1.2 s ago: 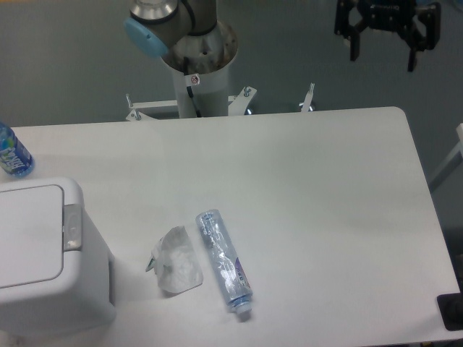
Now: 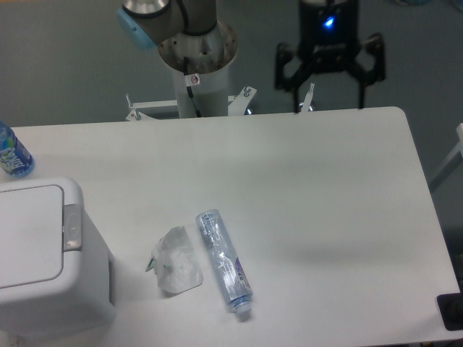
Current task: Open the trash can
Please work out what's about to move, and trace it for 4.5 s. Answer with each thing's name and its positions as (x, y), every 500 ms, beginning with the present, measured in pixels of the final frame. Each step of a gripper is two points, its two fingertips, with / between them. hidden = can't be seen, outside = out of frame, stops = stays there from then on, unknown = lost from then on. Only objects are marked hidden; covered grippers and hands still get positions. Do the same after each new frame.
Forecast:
gripper: (364, 102)/(305, 106) (267, 169)/(210, 178) (212, 211)/(154, 220) (167, 225)/(107, 229) (141, 228)/(80, 230) (140, 228)/(79, 230) (141, 230)/(82, 232) (142, 230)/(82, 232) (144, 229)/(80, 231) (256, 201)/(200, 216)

